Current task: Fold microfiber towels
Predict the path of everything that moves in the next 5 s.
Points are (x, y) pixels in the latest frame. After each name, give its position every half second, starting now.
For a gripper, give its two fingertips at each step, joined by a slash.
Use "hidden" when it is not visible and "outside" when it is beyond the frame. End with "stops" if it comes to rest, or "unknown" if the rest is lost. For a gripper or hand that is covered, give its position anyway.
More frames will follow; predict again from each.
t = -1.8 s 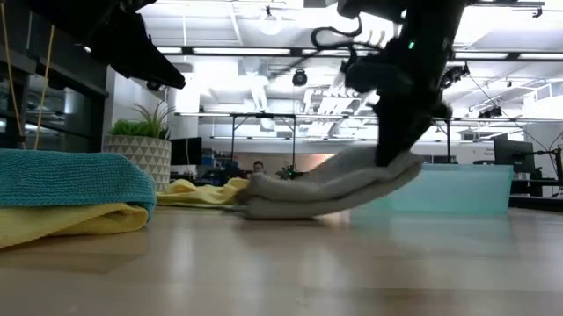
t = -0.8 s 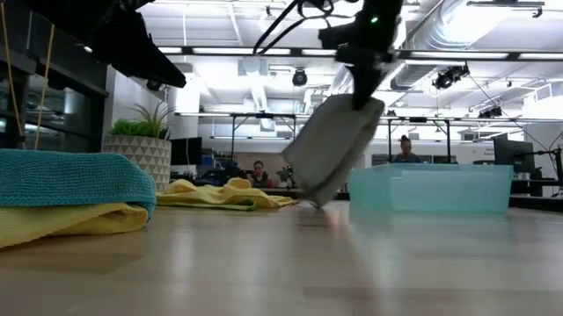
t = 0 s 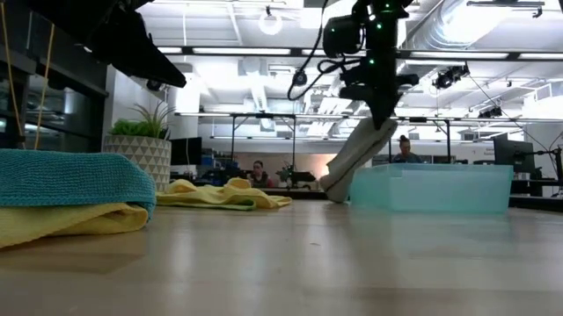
gray microfiber towel: (358, 160) (376, 163) (396, 167) (395, 167) (406, 151) (451, 151) (493, 160) (402, 140) (368, 146) (405, 161) (427, 156)
translucent teal plastic bin: (431, 189) (440, 189) (458, 189) (458, 189) (468, 189) (472, 189) (472, 189) (472, 189) (472, 189) (473, 189) (486, 189)
robot's right gripper: (382, 128)/(382, 128) (402, 141)/(402, 141) (424, 139)/(424, 139) (424, 139)/(424, 139) (427, 118)/(427, 118) (456, 101)/(456, 101) (502, 146)/(502, 146) (393, 77)/(393, 77) (378, 123)/(378, 123) (429, 122)/(429, 122) (456, 117)/(456, 117)

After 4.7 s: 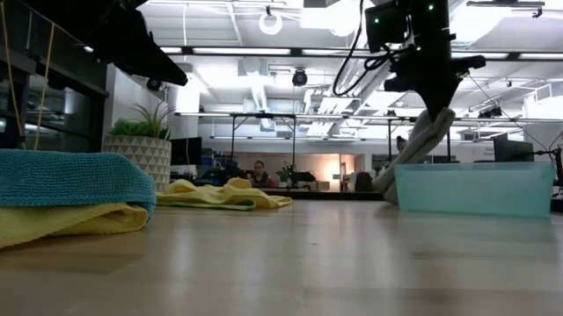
gray microfiber towel: (414, 158) (435, 155) (476, 168) (478, 173) (481, 178) (482, 184) (481, 190) (481, 191) (475, 191) stops
translucent teal plastic bin: (474, 189) (494, 189) (500, 189) (500, 189) (500, 189) (500, 189) (500, 189) (500, 189) (491, 189) stops
robot's left gripper: (185, 63)/(184, 59) (185, 63)/(183, 59) (185, 63)/(184, 58) (187, 60)/(186, 56) (187, 60)/(186, 56) (187, 60)/(186, 56) (187, 60)/(186, 56) (187, 60)/(186, 56) (187, 60)/(186, 56) (188, 60)/(187, 56) (205, 19)/(202, 10)
robot's right gripper: (439, 119)/(439, 119) (477, 126)/(477, 126) (517, 148)/(517, 148) (526, 165)/(526, 165) (514, 169)/(517, 167) (490, 153)/(504, 141) (461, 177)/(462, 176) (456, 195)/(456, 195) (436, 190)/(436, 190) (398, 132)/(398, 132) (347, 40)/(347, 40)

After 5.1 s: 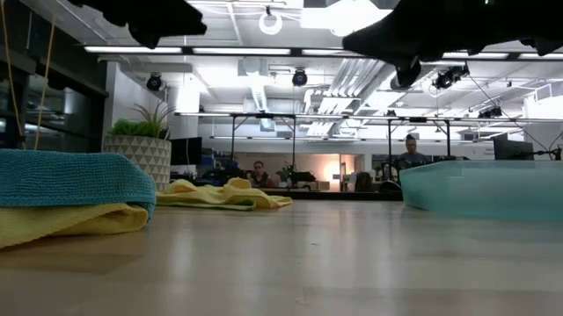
robot's left gripper: (205, 6)/outside (173, 3)/outside (164, 24)/(154, 11) (168, 16)/(160, 3) (187, 33)/(179, 18) (239, 98)/(242, 96) (238, 164)/(241, 176) (165, 147)/(164, 155) (147, 162)/(144, 175) (141, 173)/(135, 188) (143, 167)/(139, 175)
robot's right gripper: (341, 47)/(341, 47) (335, 49)/(335, 49) (333, 41)/(333, 41) (333, 41)/(333, 41) (333, 44)/(334, 53) (333, 44)/(334, 54) (334, 46)/(334, 56) (335, 55)/(336, 65) stops

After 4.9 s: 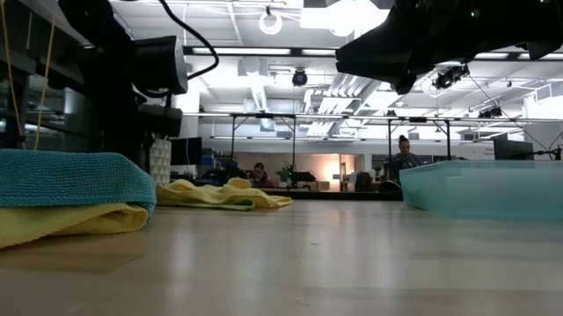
yellow microfiber towel: (214, 195) (214, 195) (214, 195) (190, 178) (184, 175) (190, 182) (197, 187) (214, 183) (258, 183) (272, 197) (272, 197)
light green microfiber towel: (198, 203) (198, 203) (198, 203) (198, 203) hidden hidden hidden hidden (228, 202) (234, 201) (234, 201)
robot's left gripper: (143, 167)/(140, 175) (139, 172)/(135, 179) (145, 171)/(144, 174) (171, 102)/(171, 102) (139, 139)/(139, 139) (140, 146)/(140, 146) (140, 144)/(140, 144) (149, 123)/(149, 123) (167, 146)/(161, 147) (172, 157)/(152, 163) (176, 166)/(163, 161)
robot's right gripper: (335, 57)/(336, 66) (335, 58)/(336, 67) (335, 58)/(336, 67) (336, 60)/(337, 70) (351, 112)/(351, 120) (292, 193)/(293, 187) (283, 213)/(283, 207) (328, 180)/(328, 180) (386, 154)/(386, 154) (389, 168)/(389, 168) (389, 168)/(389, 168)

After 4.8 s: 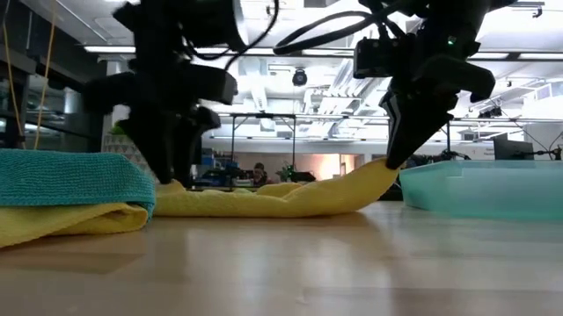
yellow microfiber towel: (272, 197) (272, 197) (272, 197) (275, 195) (289, 118) (283, 118) (279, 123) (285, 133) (290, 156) (279, 178) (280, 188)
robot's left gripper: (180, 164)/(164, 163) (172, 169)/(160, 164) (169, 169)/(159, 165) (165, 160)/(165, 160) (205, 29)/(205, 29) (201, 23)/(201, 23) (187, 9)/(187, 9) (120, 45)/(120, 45) (46, 57)/(45, 57) (136, 115)/(136, 115) (153, 147)/(153, 147)
robot's right gripper: (389, 168)/(389, 168) (389, 168)/(389, 168) (390, 168)/(390, 168) (395, 164)/(395, 164) (373, 58)/(373, 58) (376, 50)/(376, 50) (387, 40)/(387, 40) (447, 101)/(447, 101) (554, 147)/(554, 147) (397, 151)/(397, 151) (387, 159)/(387, 159)

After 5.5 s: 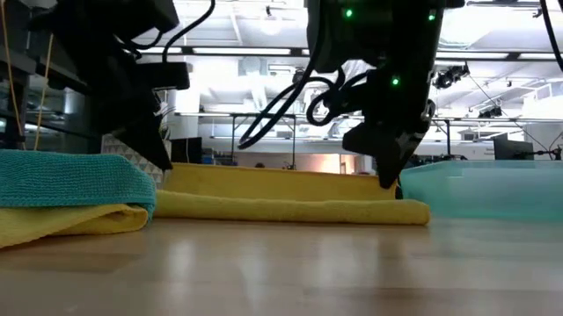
yellow microfiber towel: (281, 197) (281, 204) (281, 208) (281, 208) (281, 209) (281, 209) (281, 209) (281, 210) (289, 197) stops
robot's left gripper: (166, 153)/(166, 153) (173, 151)/(173, 152) (173, 146)/(169, 150) (158, 157)/(142, 158) (146, 196)/(129, 202) (150, 191)/(133, 196) (148, 191)/(131, 197) (142, 193)/(135, 195) (162, 159)/(161, 159) (184, 152)/(184, 152) (191, 162)/(191, 162)
robot's right gripper: (388, 186)/(388, 186) (380, 180)/(380, 179) (380, 171)/(382, 157) (429, 172)/(420, 154) (419, 189)/(407, 172) (427, 177)/(413, 170) (412, 216)/(396, 206) (419, 231)/(415, 229) (434, 201)/(434, 201) (406, 176)/(406, 176) (399, 198)/(399, 198)

